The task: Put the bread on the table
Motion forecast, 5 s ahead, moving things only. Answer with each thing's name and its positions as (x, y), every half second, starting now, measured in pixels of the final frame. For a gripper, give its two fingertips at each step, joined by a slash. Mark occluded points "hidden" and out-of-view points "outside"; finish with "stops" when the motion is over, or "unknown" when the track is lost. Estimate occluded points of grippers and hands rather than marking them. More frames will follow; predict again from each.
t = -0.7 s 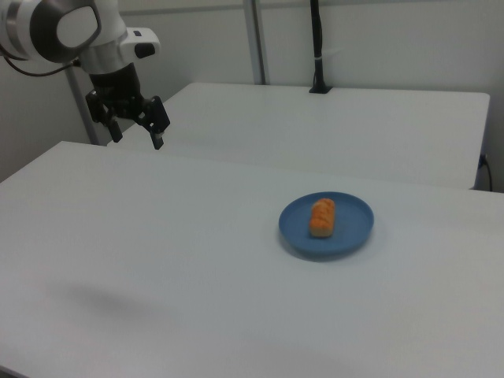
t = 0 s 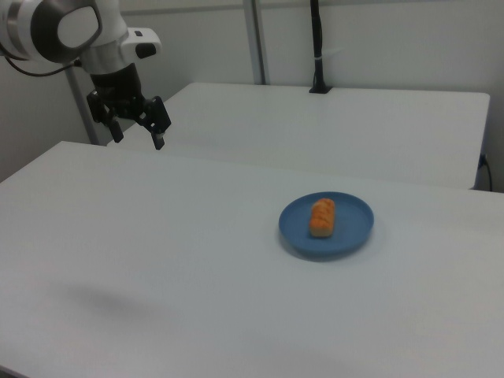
orange bread loaf: (322, 217) (322, 217) (322, 217) (322, 217) (322, 217) (322, 217) (322, 217) (322, 217) (314, 191) (305, 165) (261, 179)
gripper: (159, 146)/(121, 139) (161, 154)/(123, 148) (187, 155)/(151, 150) (248, 142)/(210, 137) (306, 161)/(269, 159) (329, 193)/(294, 192) (335, 214)/(302, 214) (330, 223)/(312, 224) (329, 212)/(315, 213) (310, 169)/(294, 170) (258, 171)/(240, 171)

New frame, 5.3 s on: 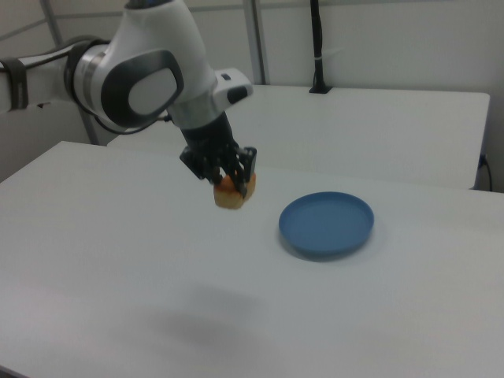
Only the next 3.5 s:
orange bread loaf: (235, 187) (290, 258) (343, 329) (346, 342) (349, 353) stops
gripper: (243, 194)/(225, 193) (302, 260)/(282, 256) (352, 337)/(331, 333) (359, 361)/(338, 357) (367, 361)/(326, 352) (358, 292)/(309, 281) (283, 194)/(243, 180) (182, 152)/(151, 136)

